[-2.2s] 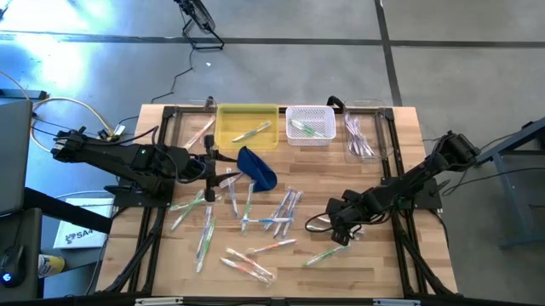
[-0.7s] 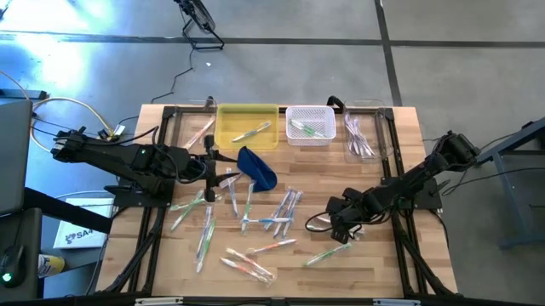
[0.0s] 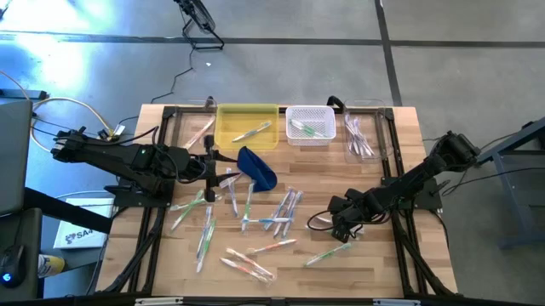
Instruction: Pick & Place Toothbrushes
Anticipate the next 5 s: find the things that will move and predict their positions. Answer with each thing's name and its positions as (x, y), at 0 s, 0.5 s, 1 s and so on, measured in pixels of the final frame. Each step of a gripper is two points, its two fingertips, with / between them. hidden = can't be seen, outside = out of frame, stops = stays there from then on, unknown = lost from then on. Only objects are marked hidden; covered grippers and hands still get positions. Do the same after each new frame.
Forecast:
wrapped purple toothbrush: (339, 224) (339, 224) (339, 224) (339, 224) (339, 224) (339, 224) (339, 221) (339, 217) (344, 195) (351, 168) (357, 142)
robot's right gripper: (334, 224)/(337, 215) (334, 224)/(337, 215) (339, 225)/(342, 216) (339, 227)/(342, 218) (339, 227)/(341, 218) (339, 226)/(341, 218) (341, 221)/(342, 219) (340, 219)/(340, 219) (332, 199)/(332, 199) (335, 150)/(336, 149) (361, 125)/(362, 125)

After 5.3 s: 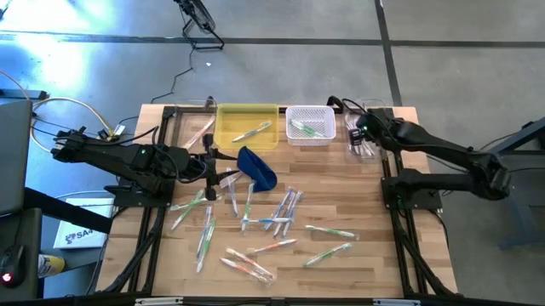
robot's right gripper: (369, 127)/(369, 127) (369, 133)/(369, 133) (365, 134)/(369, 133) (364, 132)/(370, 130) (358, 130)/(360, 130) (330, 138)/(330, 138) (317, 150)/(317, 150) (317, 152)/(317, 152) (317, 153)/(317, 153) (316, 160)/(316, 160) (316, 159)/(316, 159)

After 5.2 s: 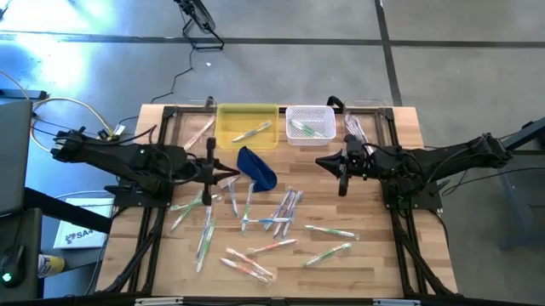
robot's left gripper: (241, 172)/(241, 172) (245, 176)/(245, 176) (230, 179)/(230, 179) (221, 179)/(221, 179) (228, 185)/(233, 190) (228, 191)/(236, 195) (227, 195)/(235, 198) (230, 196)/(238, 200) stops

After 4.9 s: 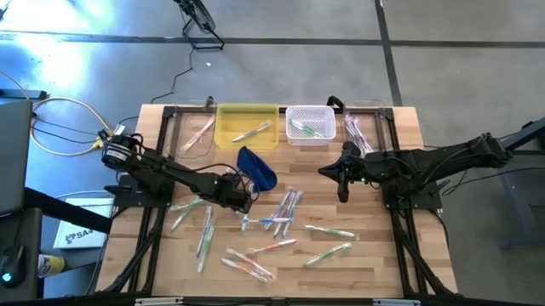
wrapped blue toothbrush: (234, 193) (245, 184) (255, 175) (259, 142) (254, 118) (250, 116) stops
robot's left gripper: (230, 198)/(237, 201) (233, 200)/(234, 200) (245, 190)/(245, 190) (247, 147)/(247, 148) (235, 118)/(236, 118) (238, 118)/(238, 118) (241, 122)/(241, 123) (240, 118)/(240, 126) (239, 118)/(240, 127) (248, 120)/(250, 128) (248, 119)/(251, 127)
robot's right gripper: (318, 171)/(318, 171) (319, 171)/(319, 171) (321, 175)/(321, 175) (319, 182)/(319, 181) (318, 174)/(318, 174) (319, 167)/(319, 167) stops

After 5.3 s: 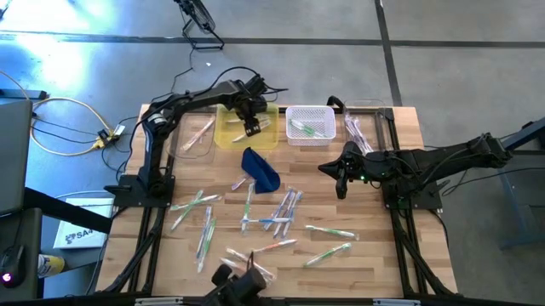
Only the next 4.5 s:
robot's left gripper: (252, 118)/(254, 126) (267, 109)/(268, 119) (272, 117)/(273, 128) (259, 130)/(260, 143) (259, 136)/(261, 149) (259, 135)/(261, 148) (259, 136)/(261, 149) (258, 139)/(260, 151) (258, 139)/(260, 152) (256, 168)/(254, 179)

